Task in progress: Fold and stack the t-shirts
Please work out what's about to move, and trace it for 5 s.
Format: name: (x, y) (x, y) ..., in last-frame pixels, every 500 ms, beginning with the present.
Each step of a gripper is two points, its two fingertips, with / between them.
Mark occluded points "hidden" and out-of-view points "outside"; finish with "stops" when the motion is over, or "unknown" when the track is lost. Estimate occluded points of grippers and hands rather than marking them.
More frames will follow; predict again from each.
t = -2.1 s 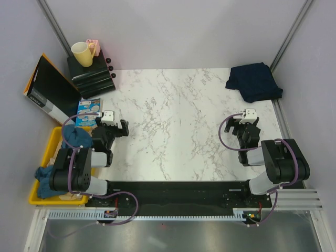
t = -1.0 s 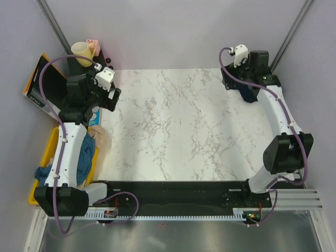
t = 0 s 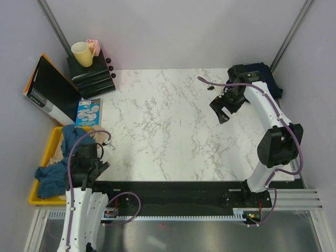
blue t-shirt: (64, 164) (65, 161) (69, 151) (69, 147) (80, 109) (149, 101) (160, 108) (166, 115) stops
beige t-shirt: (78, 162) (78, 161) (81, 159) (81, 159) (81, 159) (81, 159) (81, 159) (81, 159) (80, 159) (75, 159) (70, 161)
robot's left gripper: (75, 159)/(88, 171) (79, 159)/(79, 159) (75, 131)/(77, 132) (77, 129)/(78, 130) (56, 81)/(58, 81) (127, 73)/(127, 74) (157, 84)/(165, 94) (134, 106)/(134, 106) (103, 142)/(103, 142) (70, 158)/(70, 158) (53, 147)/(58, 150)
robot's right gripper: (221, 122)/(230, 111) (221, 123)/(231, 111) (221, 123)/(231, 111) (222, 124)/(231, 112) (224, 128)/(234, 116) (223, 114)/(235, 102) (218, 106)/(230, 96) (217, 109)/(229, 98) (217, 110)/(229, 99) (217, 114)/(228, 104) (216, 114)/(227, 103)

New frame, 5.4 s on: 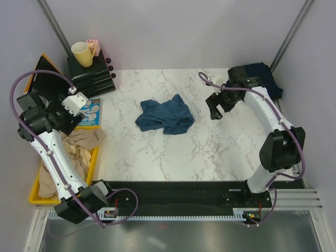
blue t-shirt: (166, 115) (166, 115) (166, 115) (166, 115) (166, 115) (166, 115) (170, 114) (176, 113) (191, 109) (206, 106) (208, 106)
robot's left gripper: (64, 112)/(76, 123) (125, 111)/(130, 119) (137, 104)/(143, 111) (110, 101)/(120, 105) (108, 102)/(117, 105) (108, 102)/(118, 105) (119, 103)/(128, 107) (143, 95)/(150, 102) (163, 101)/(168, 109) (175, 100)/(179, 109) (181, 95)/(187, 104)
robot's right gripper: (211, 118)/(221, 108) (188, 115)/(196, 104) (183, 115)/(190, 103) (175, 116)/(179, 101) (154, 135)/(154, 119) (151, 127)/(151, 121) (163, 112)/(163, 112) (184, 85)/(184, 85) (213, 62)/(213, 62) (230, 66)/(230, 66) (232, 66)/(232, 66)

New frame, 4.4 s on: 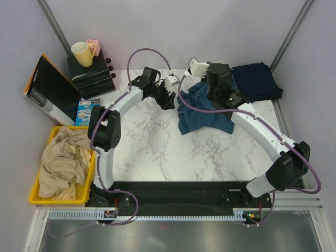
blue t-shirt: (206, 107) (208, 106) (207, 105) (207, 105) (207, 104) (203, 100) (187, 84) (176, 71) (175, 66) (173, 66) (171, 89)
robot's left gripper: (171, 100)/(175, 108) (183, 98)/(188, 106) (178, 93)/(184, 102) (182, 87)/(187, 97) (186, 94)/(190, 102) (178, 91)/(178, 91) (128, 18)/(128, 18) (136, 75)/(136, 75) (132, 55)/(132, 55) (130, 28)/(130, 28) (145, 101)/(146, 101)
robot's right gripper: (227, 64)/(227, 64) (232, 66)/(232, 66) (232, 67)/(232, 67) (233, 67)/(233, 67) (234, 67)/(234, 67) (235, 66)/(235, 66) (239, 55)/(239, 55) (249, 49)/(249, 49) (245, 52)/(245, 52) (244, 29)/(244, 29) (236, 93)/(236, 93)

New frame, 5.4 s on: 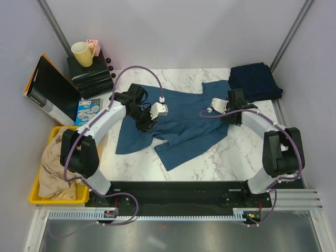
robot's left gripper: (151, 129)/(152, 132) (138, 120)/(140, 124) (118, 119)/(121, 122) (117, 119)/(119, 121) (117, 121)/(119, 123) (122, 134)/(124, 138) (123, 154)/(123, 158) (123, 153)/(123, 155) (122, 151)/(122, 151) (117, 152)/(117, 152) (116, 154)/(116, 154)
robot's right gripper: (238, 119)/(242, 105) (228, 123)/(229, 106) (189, 154)/(187, 139) (177, 167)/(173, 153) (173, 161)/(173, 161) (201, 146)/(201, 146) (213, 131)/(213, 131) (216, 126)/(216, 126) (218, 124)/(218, 124) (220, 136)/(220, 136) (233, 149)/(233, 149)

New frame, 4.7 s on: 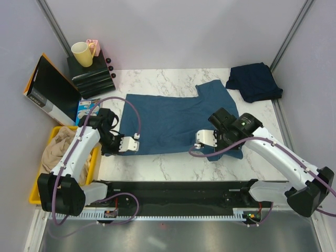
blue t-shirt: (182, 123) (182, 119) (181, 87) (176, 55) (174, 99) (185, 63) (184, 27) (178, 97) (181, 111) (184, 123) (183, 122)
robot's left gripper: (115, 154)/(115, 154) (116, 141)/(116, 141) (105, 64)/(105, 64) (77, 30)/(77, 30) (91, 43)/(91, 43) (107, 24)/(107, 24) (96, 10)/(96, 10) (127, 123)/(127, 123) (124, 141)/(124, 141) (123, 149)/(123, 149) (122, 144)/(122, 144)
robot's right gripper: (229, 145)/(229, 145) (235, 140)/(235, 140) (240, 57)/(240, 57) (277, 12)/(277, 12) (263, 39)/(263, 39) outside (262, 10)/(262, 10) (235, 111)/(235, 111) (240, 136)/(240, 136) (239, 137)/(239, 137) (234, 124)/(234, 124)

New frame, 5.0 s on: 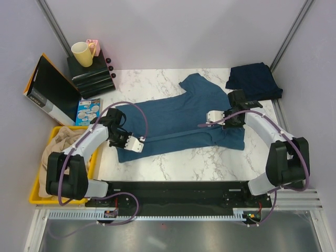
robot's left gripper: (122, 144)/(122, 144) (122, 142)/(122, 142) (123, 136)/(123, 136) (122, 132)/(120, 138) (136, 134)/(135, 138) (135, 148)/(135, 149) (134, 148)/(133, 150) stops
robot's right gripper: (234, 124)/(234, 124) (231, 116)/(231, 116) (232, 114)/(232, 114) (232, 114)/(232, 114) (230, 114)/(230, 114) (229, 112)/(229, 112) (223, 108)/(223, 108) (221, 107)/(219, 99) (238, 106)/(238, 106) (241, 131)/(241, 131) (241, 134)/(241, 134)

